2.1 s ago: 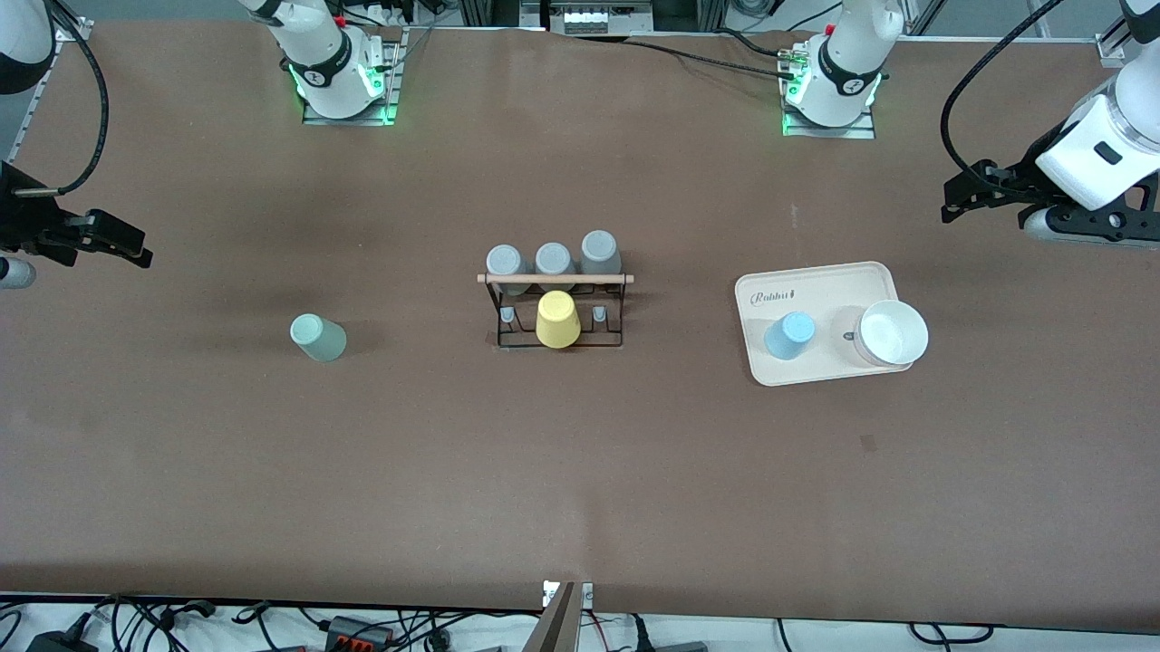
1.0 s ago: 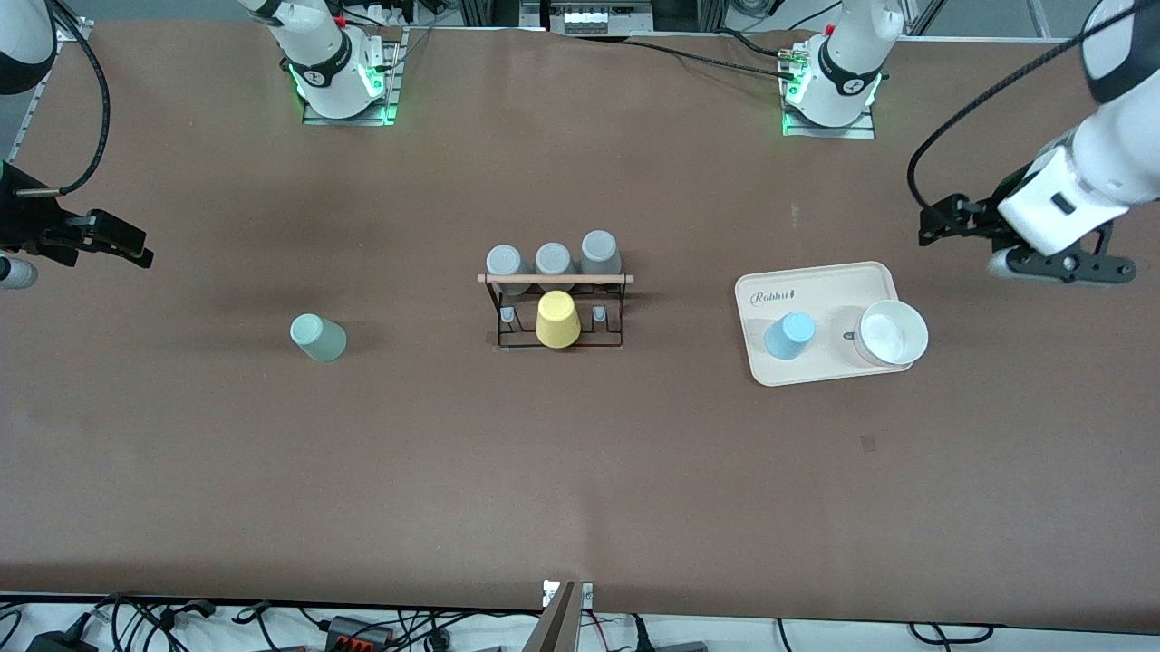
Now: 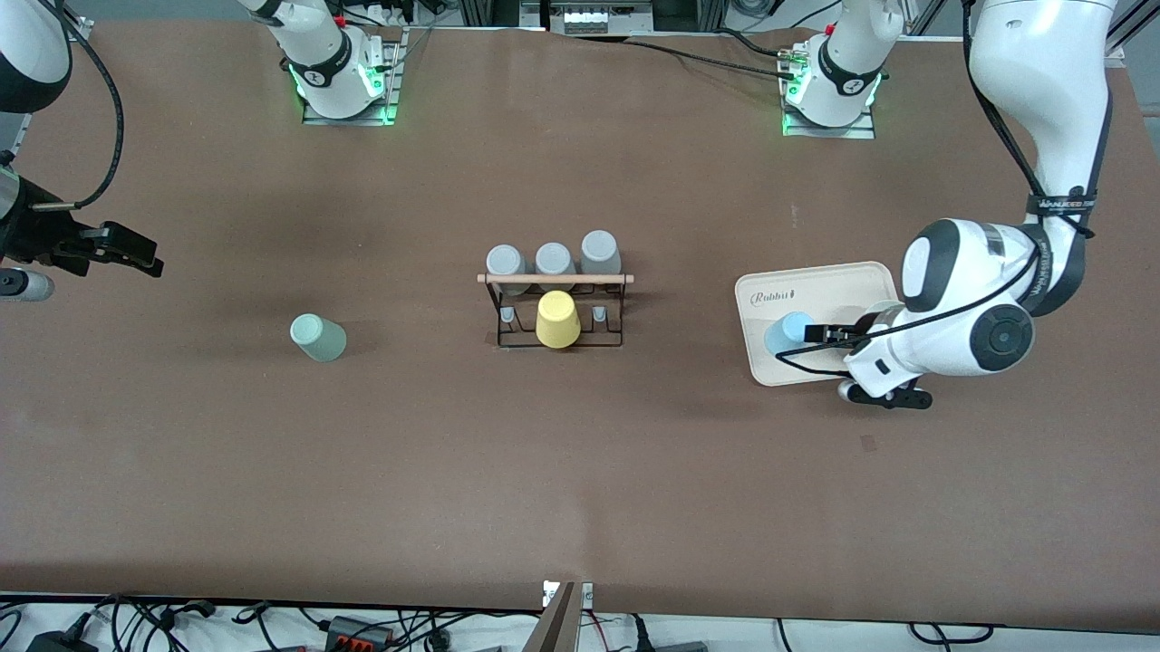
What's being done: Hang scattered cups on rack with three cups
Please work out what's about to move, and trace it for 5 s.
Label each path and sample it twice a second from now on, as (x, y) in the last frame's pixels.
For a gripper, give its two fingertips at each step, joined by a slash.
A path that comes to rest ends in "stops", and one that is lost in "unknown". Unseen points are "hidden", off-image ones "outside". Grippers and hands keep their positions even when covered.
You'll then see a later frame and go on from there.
light blue cup: (790, 335) (790, 335) (790, 335) (790, 336) (775, 337) (742, 339) (683, 335) (622, 331) (603, 326) hidden hidden
robot's left gripper: (808, 336)/(858, 341) (779, 333)/(827, 337) (769, 327)/(816, 332) (775, 329)/(807, 332) (792, 331)/(827, 334) (734, 334)/(769, 332) (634, 309)/(674, 311) (587, 315)/(624, 316) (590, 315)/(628, 316) (600, 297)/(637, 298) (591, 306)/(627, 308)
robot's right gripper: (89, 269)/(157, 271) (90, 274)/(157, 275) (94, 278)/(161, 279) (94, 278)/(161, 279) (94, 278)/(161, 280) (105, 284)/(171, 285) (125, 290)/(190, 290) stops

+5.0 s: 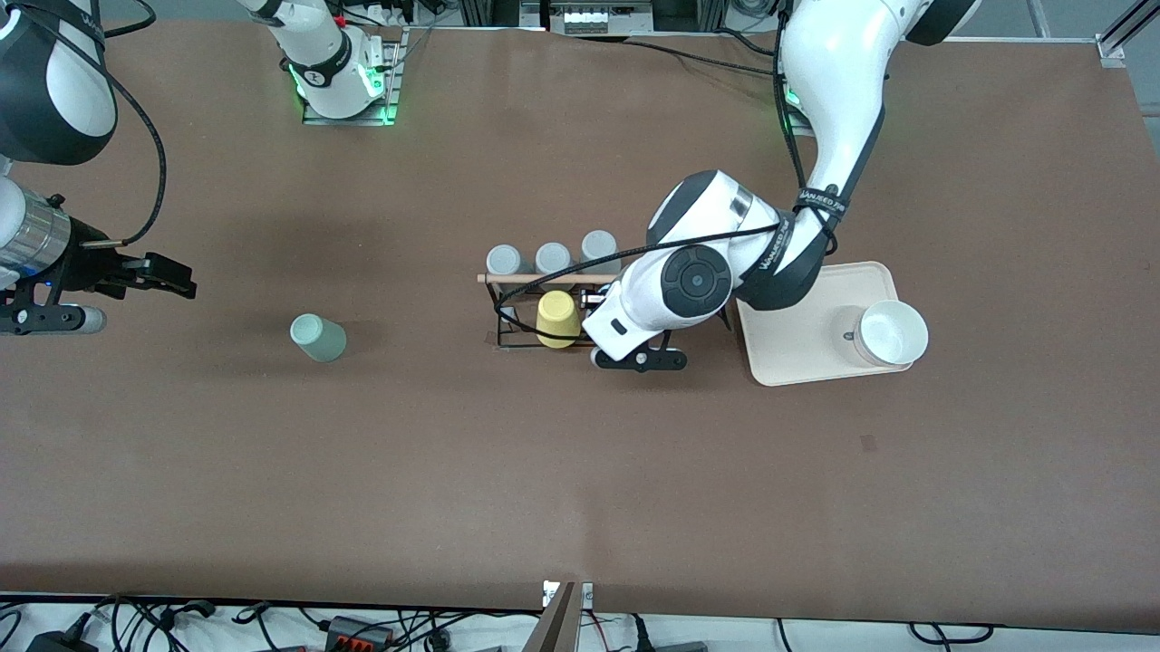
robot's left gripper: (592, 305)/(629, 306) (589, 321)/(640, 330) (738, 327)/(800, 326) (876, 286)/(940, 276) (879, 262)/(944, 260) (914, 261)/(983, 263) (912, 252)/(981, 254) (912, 238)/(981, 240) stops
robot's right gripper: (126, 292)/(190, 292) (126, 292)/(190, 292) (126, 292)/(190, 292) (170, 315)/(230, 313) (248, 338)/(302, 337) (276, 340)/(326, 339) (278, 336)/(327, 336) (282, 334)/(329, 334) (284, 334)/(330, 334) (285, 345)/(319, 345) (300, 349)/(338, 347)

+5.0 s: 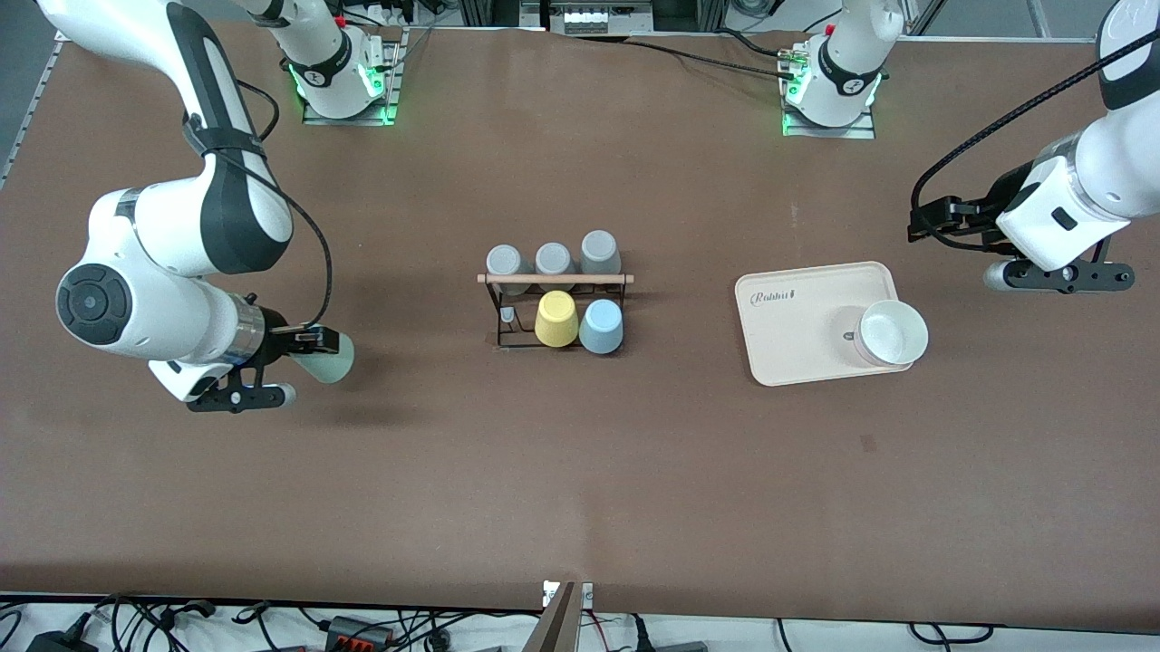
mint green cup: (321, 353) (393, 349) (453, 337) (483, 329) (506, 322) hidden hidden hidden hidden (513, 324) (513, 324)
robot's right gripper: (296, 349)/(333, 347) (367, 343)/(407, 340) (426, 329)/(467, 326) (461, 318)/(501, 316) (471, 307)/(511, 305) (477, 308)/(515, 305) (486, 310)/(524, 307) (484, 317)/(527, 314) (456, 330)/(513, 331) (303, 363)/(363, 372) (147, 367)/(210, 376)

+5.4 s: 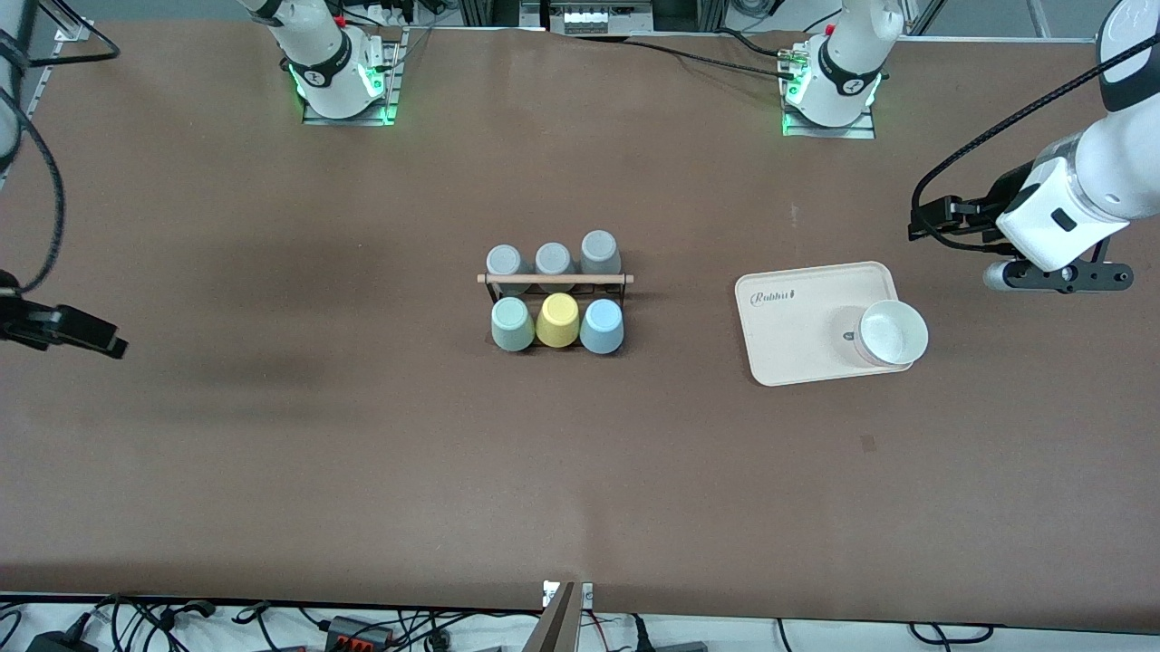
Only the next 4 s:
robot's right gripper: (57, 344)/(125, 352) (34, 326)/(108, 329) (69, 301)/(138, 304) (75, 287)/(143, 289) (73, 283)/(142, 285) (75, 284)/(144, 285) (80, 281)/(148, 282) (75, 269)/(144, 270) (81, 268)/(150, 268)

